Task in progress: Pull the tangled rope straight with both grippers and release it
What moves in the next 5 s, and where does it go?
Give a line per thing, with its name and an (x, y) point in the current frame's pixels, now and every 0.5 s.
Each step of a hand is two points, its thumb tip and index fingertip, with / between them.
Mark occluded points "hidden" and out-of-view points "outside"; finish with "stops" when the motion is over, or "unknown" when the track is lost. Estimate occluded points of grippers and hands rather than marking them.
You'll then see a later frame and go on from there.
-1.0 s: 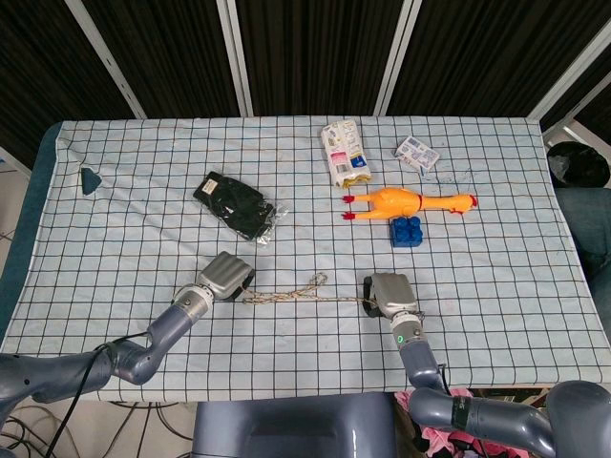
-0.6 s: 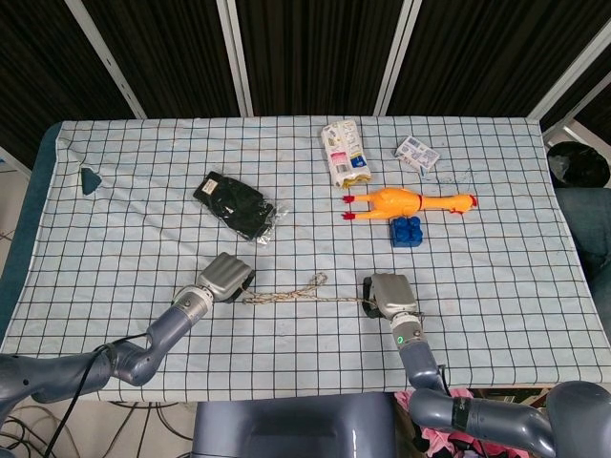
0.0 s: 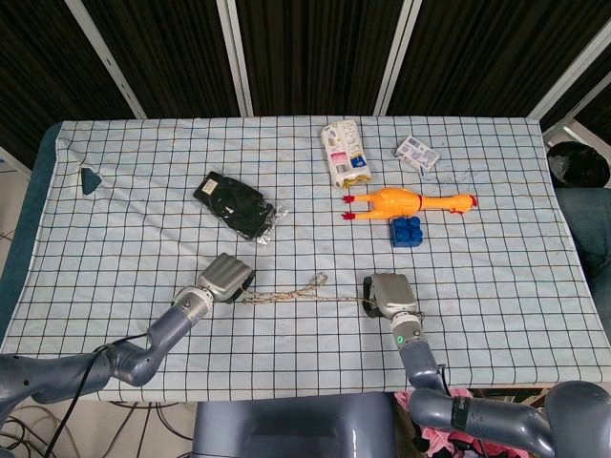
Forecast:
beige braided rope: (298, 293) (303, 285) (318, 261) (332, 252) (342, 254) (346, 261) (345, 265) stops
left robot hand: (240, 290)/(244, 286) (239, 284)/(243, 281) (211, 253)/(216, 248) (180, 244)/(184, 239) (174, 251)/(178, 246) (175, 252)/(179, 248) (176, 256)/(180, 252) (175, 263)/(180, 253) (176, 267)/(189, 231) (153, 274)/(166, 220) (116, 294)/(123, 235)
right robot hand: (365, 304)/(367, 298) (369, 297)/(372, 290) (427, 266)/(430, 260) (485, 262)/(488, 257) (503, 262)/(507, 257) (513, 265)/(517, 261) (511, 271)/(514, 266) (504, 280)/(508, 270) (504, 282)/(514, 245) (507, 286)/(525, 224) (507, 306)/(524, 239)

